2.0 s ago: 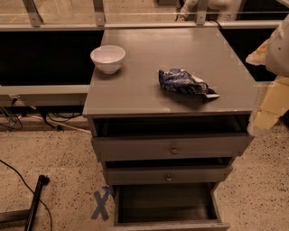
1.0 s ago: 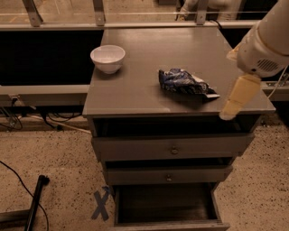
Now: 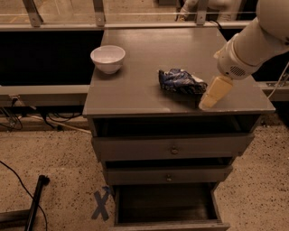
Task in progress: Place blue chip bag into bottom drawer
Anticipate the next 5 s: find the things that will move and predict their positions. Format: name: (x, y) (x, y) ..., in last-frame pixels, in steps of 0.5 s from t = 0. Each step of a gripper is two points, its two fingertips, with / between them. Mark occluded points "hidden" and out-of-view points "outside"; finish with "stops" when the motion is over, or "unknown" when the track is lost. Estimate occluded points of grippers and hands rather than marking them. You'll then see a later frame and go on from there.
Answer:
blue chip bag: (187, 84) (187, 84) (187, 83) (187, 83) (186, 83) (186, 83) (186, 83) (186, 85) (191, 90) (198, 103) (207, 135)
robot gripper: (202, 107)/(214, 56) (203, 112)/(213, 68) (206, 103)/(212, 80) (206, 96)/(210, 84) (200, 105)/(209, 76) (193, 111)/(208, 69) (183, 108)/(198, 70) (185, 98)/(193, 78) (198, 93)/(204, 81) (209, 99)/(212, 92) (215, 128)/(217, 120)

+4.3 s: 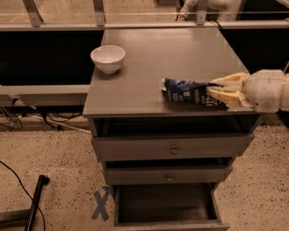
blue chip bag: (195, 93) (204, 125) (214, 156) (220, 177) (219, 179) (213, 181) (204, 189) (192, 199) (183, 206) (184, 207) (185, 207)
robot gripper: (207, 90)/(210, 83) (213, 118)/(215, 111) (218, 147)/(220, 139) (221, 167)/(222, 160) (220, 169)/(221, 162) (217, 172)/(218, 165) (210, 182)/(211, 175) (201, 195)/(202, 189) (190, 203)/(192, 197) stops

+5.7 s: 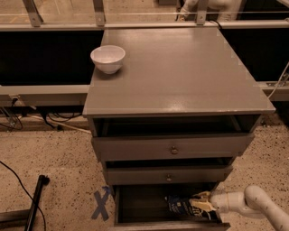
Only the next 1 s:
blue chip bag: (188, 207) (186, 210) (185, 214)
robot gripper: (190, 201)/(192, 196) (195, 213)/(194, 192) (200, 224)/(196, 187)

